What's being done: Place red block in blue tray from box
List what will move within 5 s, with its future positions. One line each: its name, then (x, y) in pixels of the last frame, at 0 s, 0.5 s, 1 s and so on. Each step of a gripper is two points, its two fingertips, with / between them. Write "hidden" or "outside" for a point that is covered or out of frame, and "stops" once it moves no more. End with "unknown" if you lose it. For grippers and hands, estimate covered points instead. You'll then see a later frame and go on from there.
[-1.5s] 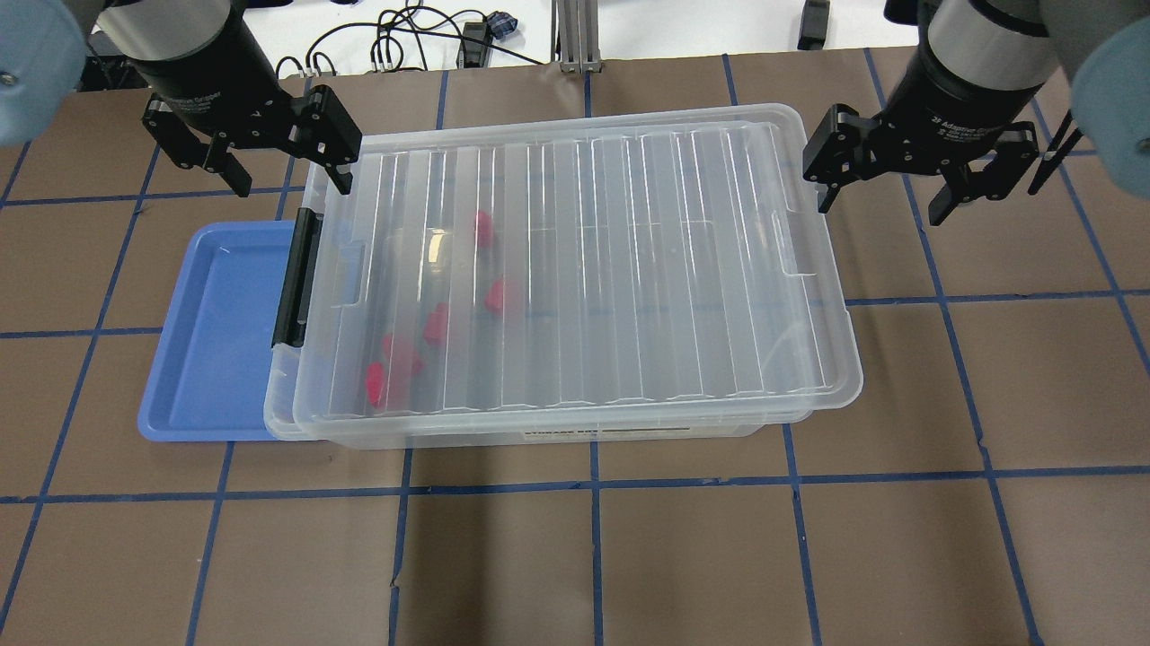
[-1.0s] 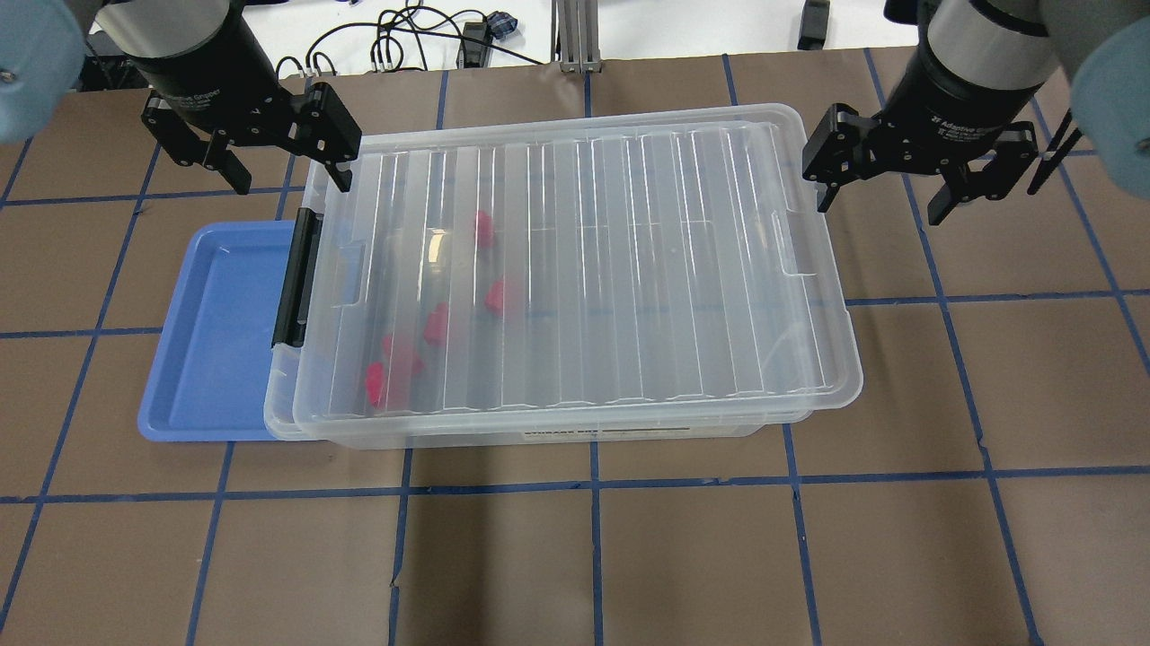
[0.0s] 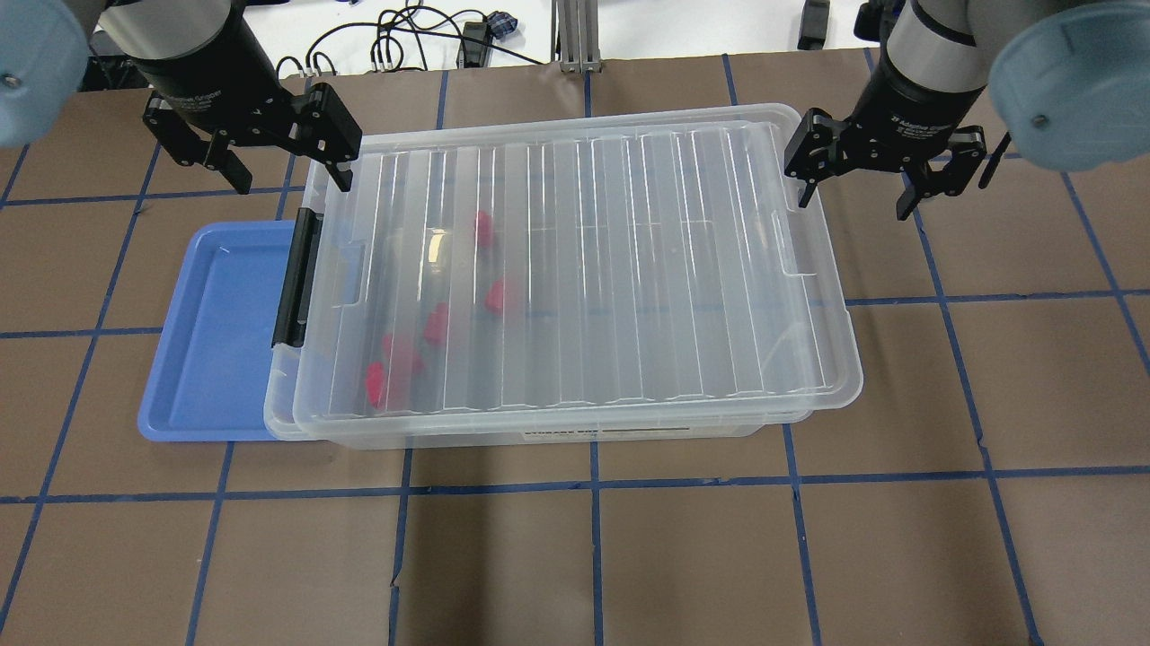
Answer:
clear plastic lid: (571, 267) (571, 267) (571, 267) (571, 267) (579, 267) (611, 265) (657, 263) (707, 261) (733, 258) (749, 257) (755, 257)
robot's left gripper: (252, 187)/(344, 184) (252, 186)/(345, 183) (252, 186)/(345, 183) (252, 186)/(345, 183) (252, 186)/(345, 183) (252, 185)/(345, 182) (252, 185)/(345, 182) (250, 180)/(343, 177) (245, 164)/(338, 159) (232, 132)/(328, 126) (264, 162)/(353, 156)
robot's right gripper: (806, 201)/(895, 213) (802, 203)/(884, 216) (798, 219)/(877, 230) (805, 223)/(883, 233) (813, 222)/(890, 232) (839, 211)/(917, 221) (880, 205)/(957, 214) (938, 203)/(1017, 205) (965, 203)/(1044, 203) (982, 200)/(1062, 198) (988, 201)/(1069, 198)

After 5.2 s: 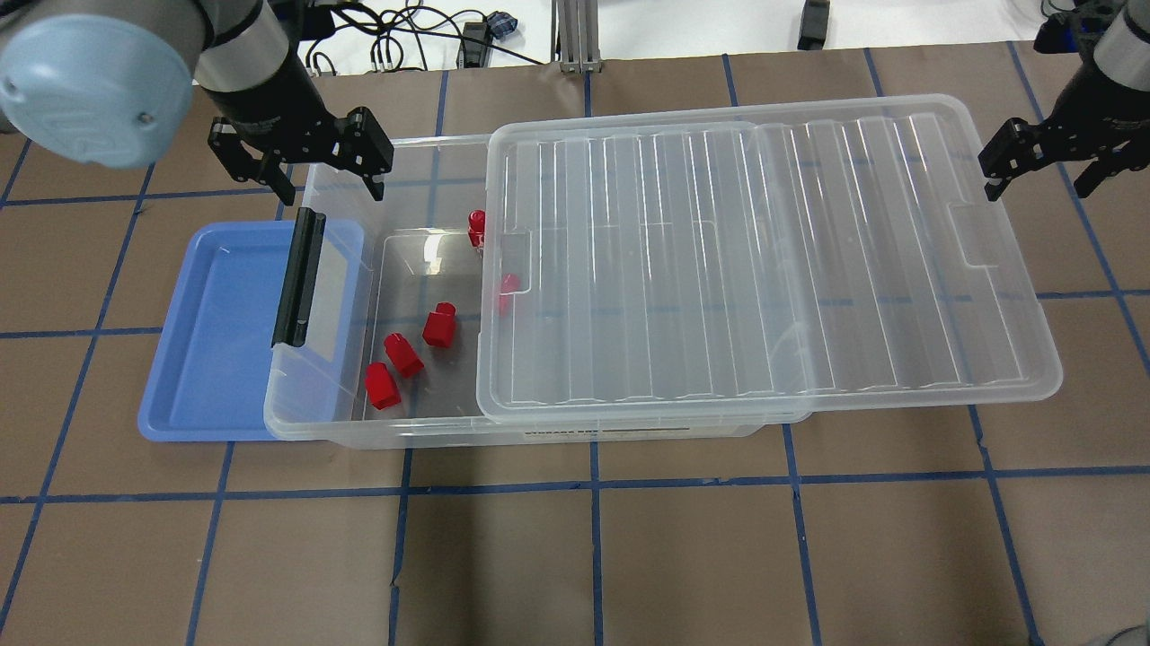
red block: (438, 325) (438, 325) (438, 325) (439, 325) (439, 327) (440, 328) (439, 328) (431, 314) (411, 280) (369, 256) (230, 249)
robot's left gripper: (293, 196)/(375, 190) (348, 247)/(422, 240) (379, 281)/(447, 282) (384, 300)/(450, 305) (387, 319)/(450, 323) (397, 330)/(458, 333) (417, 335)/(459, 336) (423, 318)/(446, 319) (402, 278)/(426, 279) (348, 239)/(374, 238) (215, 251)/(240, 249)
robot's right gripper: (992, 194)/(1075, 191) (1019, 160)/(1114, 158) (973, 160)/(1075, 162) (961, 185)/(1060, 187) (958, 192)/(1056, 194) (957, 198)/(1054, 200) (957, 196)/(1055, 199) (957, 197)/(1054, 200) (956, 198)/(1054, 201) (957, 199)/(1055, 203) (984, 198)/(1082, 204)

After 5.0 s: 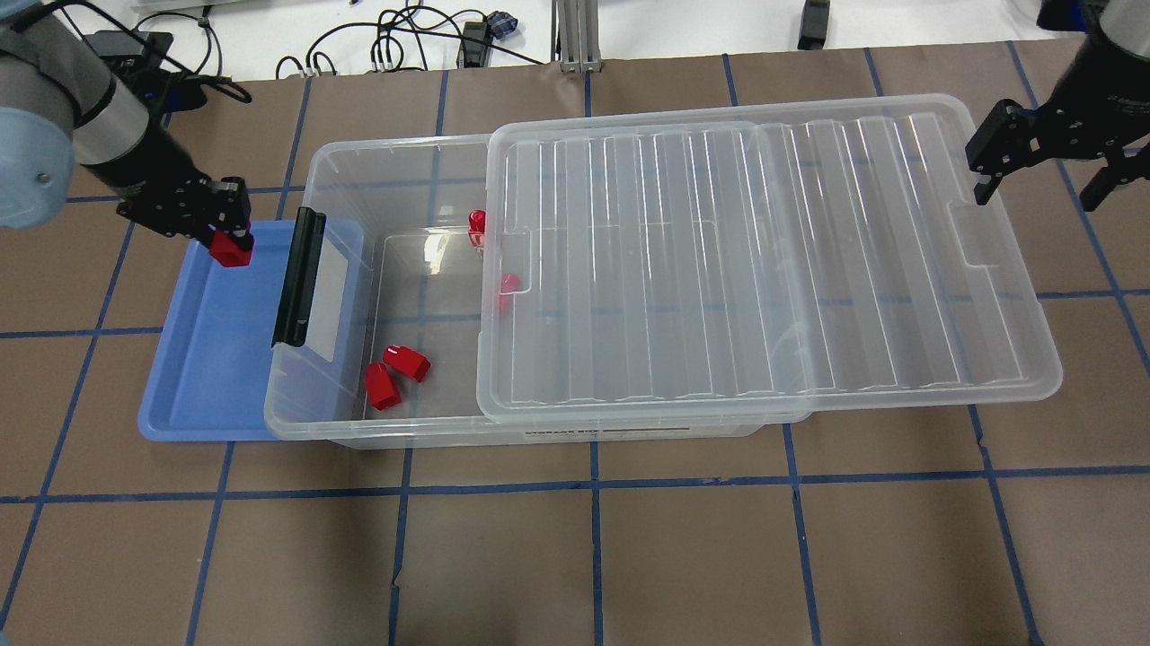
clear plastic lid: (755, 257) (755, 257) (755, 257) (755, 257) (755, 257) (755, 257) (745, 258) (724, 260) (689, 262) (656, 263) (628, 264)
red block: (230, 246) (234, 297) (245, 332) stops
robot's left gripper: (222, 247)/(248, 244) (214, 307)/(235, 305) (226, 328)/(248, 328) (196, 307)/(244, 309) (153, 258)/(218, 263) (158, 213)/(235, 224) (242, 199)/(327, 210) (263, 209)/(350, 217) (236, 210)/(327, 208) (229, 200)/(321, 198) (229, 202)/(321, 202)
robot's right gripper: (982, 198)/(1080, 204) (1015, 194)/(1112, 198) (1038, 203)/(1130, 202) (1038, 210)/(1124, 208) (1029, 219)/(1112, 218) (1020, 225)/(1102, 225) (1011, 231)/(1092, 231) (980, 232)/(1061, 230) (950, 242)/(1029, 242) (913, 238)/(991, 241) (883, 237)/(962, 241)

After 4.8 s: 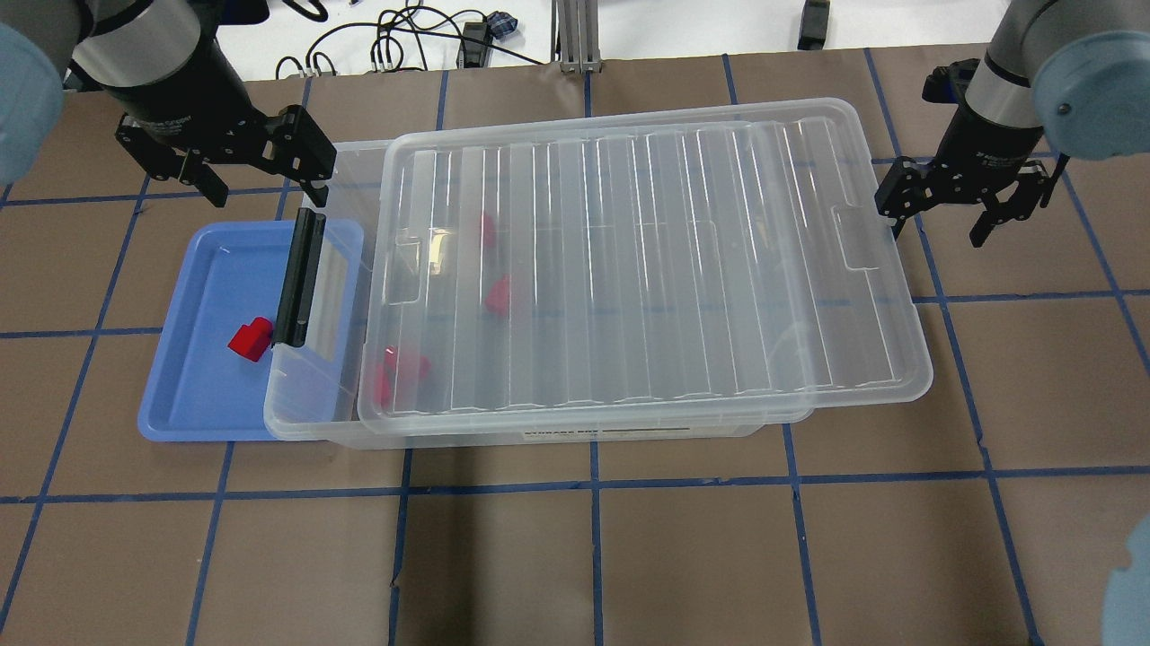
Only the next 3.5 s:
clear plastic lid: (636, 264) (612, 265) (588, 266) (569, 267) stops
robot's right gripper: (893, 237)/(971, 241) (871, 237)/(949, 242) (846, 238)/(924, 243) (828, 237)/(906, 241) (850, 194)/(933, 197) (867, 168)/(961, 171) (837, 191)/(934, 191) (817, 203)/(913, 206)

